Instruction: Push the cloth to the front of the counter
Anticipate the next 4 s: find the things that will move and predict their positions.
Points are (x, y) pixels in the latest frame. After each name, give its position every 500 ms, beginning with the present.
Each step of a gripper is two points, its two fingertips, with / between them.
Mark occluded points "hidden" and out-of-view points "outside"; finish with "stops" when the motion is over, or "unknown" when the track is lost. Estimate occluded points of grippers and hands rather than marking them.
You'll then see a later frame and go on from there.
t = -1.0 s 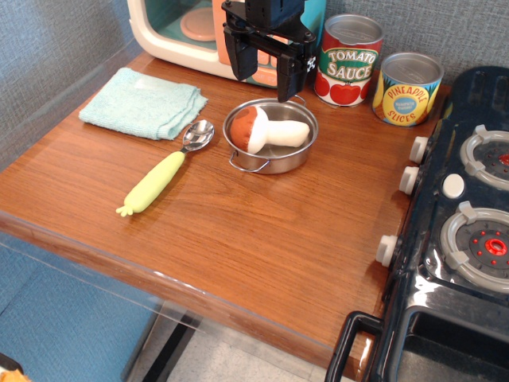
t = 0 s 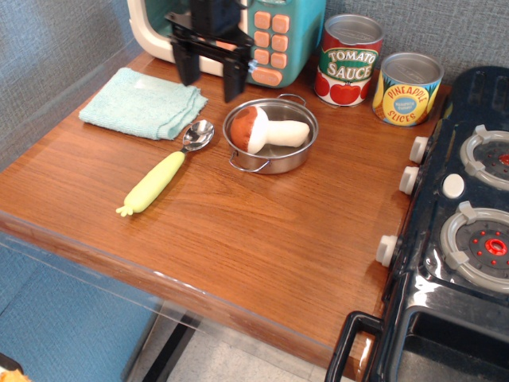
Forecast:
light blue cloth: (143, 104) (143, 104) (143, 104) (144, 104) (145, 104) (132, 136) (83, 182) (77, 190) (72, 198)
spoon with yellow-green handle: (165, 169) (165, 169) (165, 169) (165, 169) (165, 169) (164, 171) (157, 177) (155, 179) (152, 180)
black robot gripper: (188, 84)/(231, 101) (137, 89)/(180, 101) (124, 95)/(165, 106) (127, 96)/(166, 107) (130, 99)/(167, 110) (120, 127)/(156, 142) (70, 177)/(107, 194) (77, 158)/(113, 175) (84, 138)/(120, 157)

